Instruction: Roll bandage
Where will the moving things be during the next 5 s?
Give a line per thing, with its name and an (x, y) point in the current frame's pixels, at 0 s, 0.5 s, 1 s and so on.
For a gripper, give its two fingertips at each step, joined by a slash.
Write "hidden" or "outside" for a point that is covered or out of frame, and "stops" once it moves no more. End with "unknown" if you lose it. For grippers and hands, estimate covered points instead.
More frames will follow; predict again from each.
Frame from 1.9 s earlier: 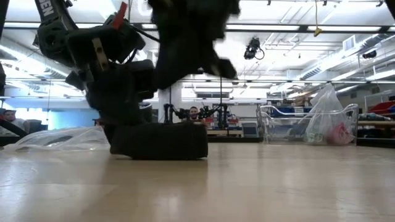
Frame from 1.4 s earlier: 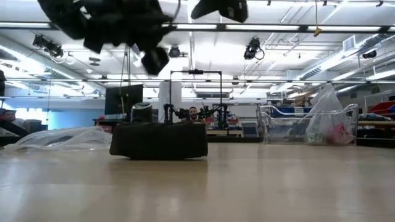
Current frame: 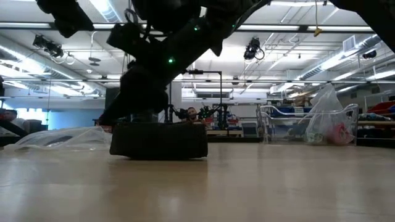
dark rolled bandage: (159, 141) (159, 141) (159, 141) (157, 140) (154, 140) (149, 139) stops
clear zip bag: (65, 139) (65, 139) (65, 139) (63, 139) (61, 139) (59, 139) (62, 132) (98, 83) (136, 5) (143, 0) hidden
robot's left gripper: (94, 30)/(92, 26) (90, 34)/(88, 30) (91, 38)/(90, 35) (91, 39)/(89, 36) (91, 40)/(90, 37) (92, 42)/(91, 38) (96, 43)/(95, 39) outside outside outside outside
robot's right gripper: (106, 115)/(109, 110) (100, 118)/(101, 111) (99, 118)/(99, 111) (90, 125)/(90, 116) (87, 130)/(86, 123) (82, 129)/(82, 119) (78, 126)/(78, 125) (105, 35)/(105, 35) outside outside outside

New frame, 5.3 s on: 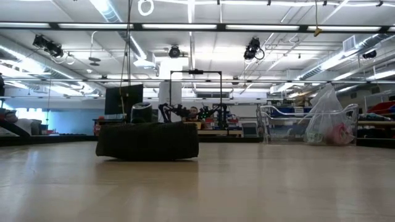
clear zip bag: hidden hidden hidden hidden hidden hidden hidden hidden hidden (160, 18) (152, 23)

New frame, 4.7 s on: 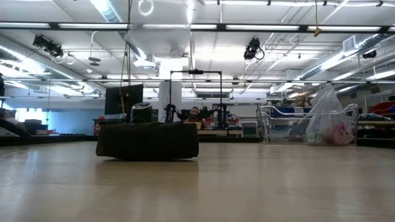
dark rolled bandage: (147, 141) (147, 141) (156, 138) (165, 99) hidden hidden hidden hidden (164, 0) hidden hidden
clear zip bag: (160, 18) (147, 26) (138, 29) (134, 32) (143, 33) (149, 29) (154, 24) (159, 18) (161, 15) (168, 7) (163, 5)
robot's right gripper: outside (195, 24)/(200, 52) (146, 125)/(163, 137) (171, 135)/(175, 137) outside outside outside outside outside (230, 2)/(231, 6) outside

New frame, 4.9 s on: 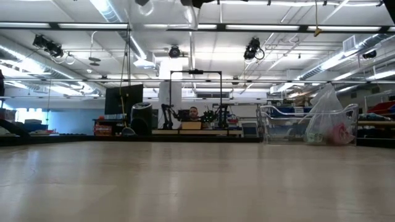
clear zip bag: (164, 6) (162, 0) (155, 0) (148, 0) hidden hidden hidden hidden hidden hidden hidden

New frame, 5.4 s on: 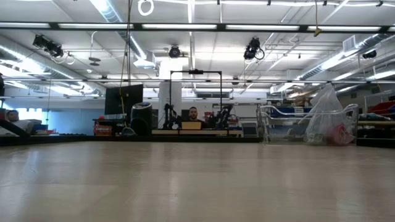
dark rolled bandage: hidden hidden hidden hidden hidden hidden (163, 22) (167, 25) (171, 24) stops
clear zip bag: hidden hidden hidden hidden hidden hidden (168, 11) (172, 13) (176, 12) stops

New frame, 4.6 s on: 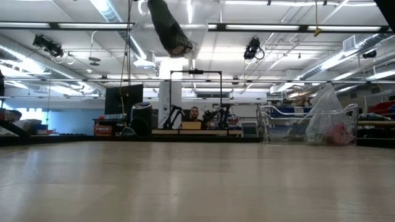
dark rolled bandage: (169, 27) (173, 25) (170, 22) (167, 24) (163, 25) (161, 22) (158, 20) (181, 26) (205, 32) (244, 54) (294, 91)
clear zip bag: (175, 15) (176, 12) (173, 10) (171, 12) (168, 13) (165, 11) (162, 9) (184, 13) (205, 16) (246, 38) (291, 76)
small white zipper slider: hidden hidden hidden hidden hidden hidden (233, 141) (229, 143) (225, 145) stops
robot's right gripper: outside outside outside outside outside outside outside outside outside (247, 16)/(247, 16) (283, 52)/(283, 52)

